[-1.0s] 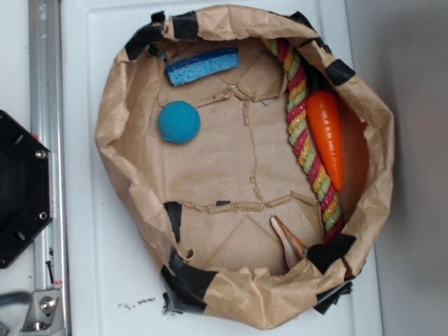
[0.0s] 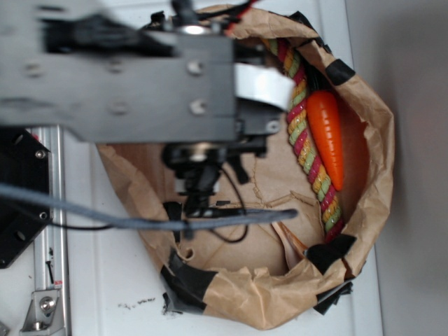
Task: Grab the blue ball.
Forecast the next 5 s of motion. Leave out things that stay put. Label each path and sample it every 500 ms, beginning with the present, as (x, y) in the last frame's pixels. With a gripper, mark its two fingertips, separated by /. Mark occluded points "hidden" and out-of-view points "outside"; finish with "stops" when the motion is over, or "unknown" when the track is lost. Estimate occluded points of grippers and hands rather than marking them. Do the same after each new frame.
blue sponge: hidden (203, 66) (203, 66) (203, 66) (203, 66) hidden (202, 60) (205, 66) (218, 68) stops
robot's right gripper: (193, 90)/(192, 170) (203, 126)/(191, 188) (192, 112)/(181, 152) (215, 148)/(208, 171) (233, 166)/(233, 190) (202, 121)/(202, 174) (182, 95)/(176, 161) (185, 114)/(172, 174) (205, 108)/(190, 164) (204, 109)/(190, 165) (200, 114)/(188, 159)

